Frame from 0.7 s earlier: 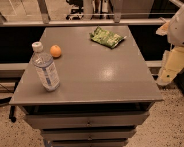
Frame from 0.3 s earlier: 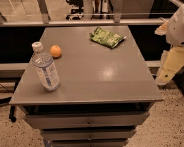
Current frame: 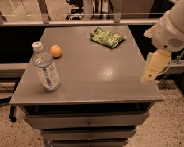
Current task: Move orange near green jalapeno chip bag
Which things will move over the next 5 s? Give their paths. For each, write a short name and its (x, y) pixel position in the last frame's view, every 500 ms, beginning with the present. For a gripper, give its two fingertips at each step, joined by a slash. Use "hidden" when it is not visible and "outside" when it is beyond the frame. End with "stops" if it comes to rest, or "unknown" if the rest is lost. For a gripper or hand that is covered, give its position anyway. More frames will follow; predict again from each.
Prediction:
robot gripper: (144, 81)/(145, 34) (110, 78)/(118, 38) (97, 77)/(108, 39) (92, 75)/(103, 39) (81, 68)/(94, 36) (72, 65)/(88, 36) (64, 61)/(81, 37) (56, 59)/(75, 37) (52, 59)/(69, 38) (52, 56)/(65, 41) (56, 53)/(61, 46)

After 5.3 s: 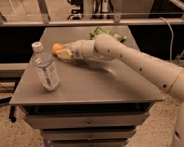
orange: (58, 49) (70, 44) (87, 38) (102, 37) (112, 41) (114, 44) (117, 47) stops
robot gripper: (56, 53)/(62, 46) (69, 48)/(75, 41) (85, 42)/(91, 34) (100, 41)/(106, 34) (110, 45)/(115, 37) (112, 47)/(118, 40) (115, 50)/(120, 43) (115, 50)/(120, 43) (116, 50)/(121, 43) (112, 55)/(127, 39) (110, 58)/(130, 37)

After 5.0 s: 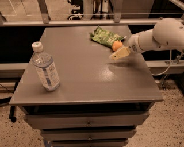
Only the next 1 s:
robot gripper: (110, 58)/(130, 37) (118, 57)/(139, 34) (129, 55)/(148, 30)

